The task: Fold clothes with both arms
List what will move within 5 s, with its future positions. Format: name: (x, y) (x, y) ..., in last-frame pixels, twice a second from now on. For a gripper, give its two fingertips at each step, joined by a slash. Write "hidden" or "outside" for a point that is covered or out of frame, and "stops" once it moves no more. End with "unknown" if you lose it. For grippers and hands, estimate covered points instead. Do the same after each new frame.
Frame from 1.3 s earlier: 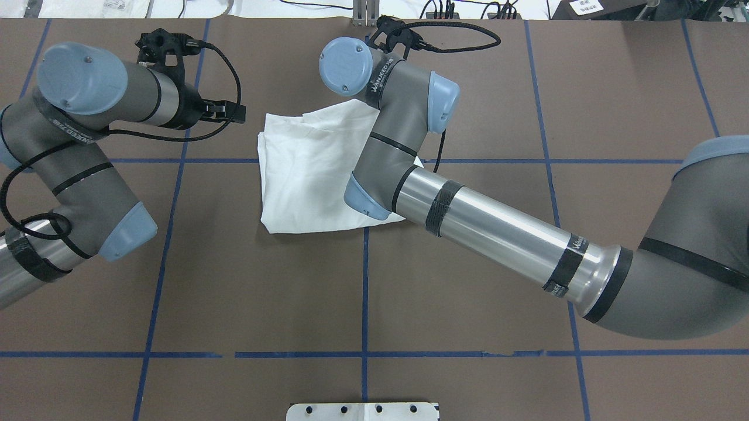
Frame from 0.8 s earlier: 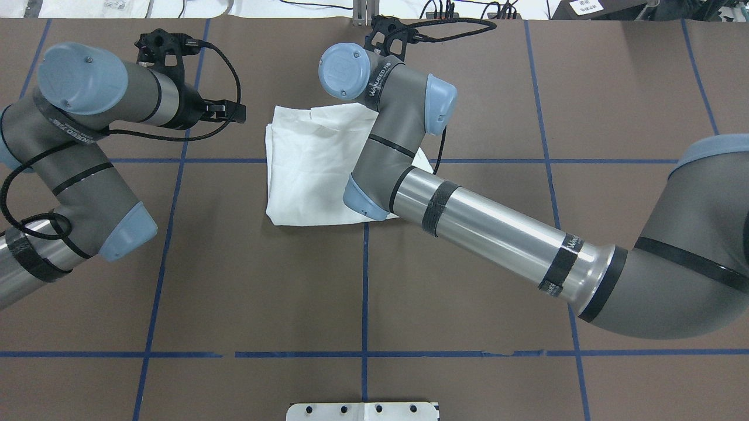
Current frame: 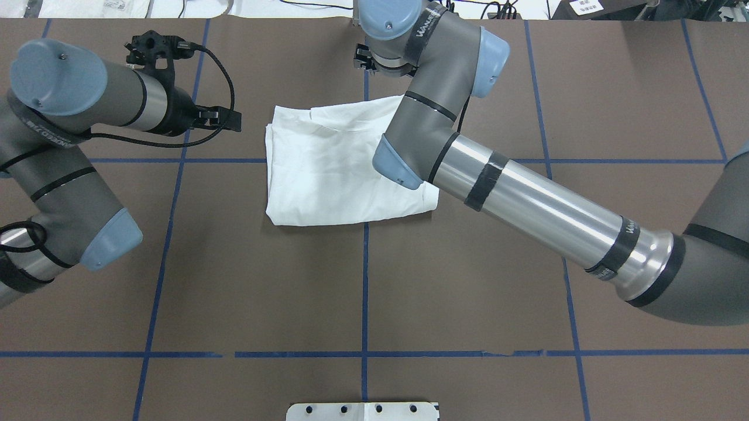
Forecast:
robot's left gripper: (194, 124)/(237, 127) (99, 131)/(147, 147) outside outside outside outside outside outside stops
robot's right gripper: (377, 72)/(420, 79) (480, 82)/(528, 80) (675, 110)/(722, 97) outside outside outside outside outside outside outside outside

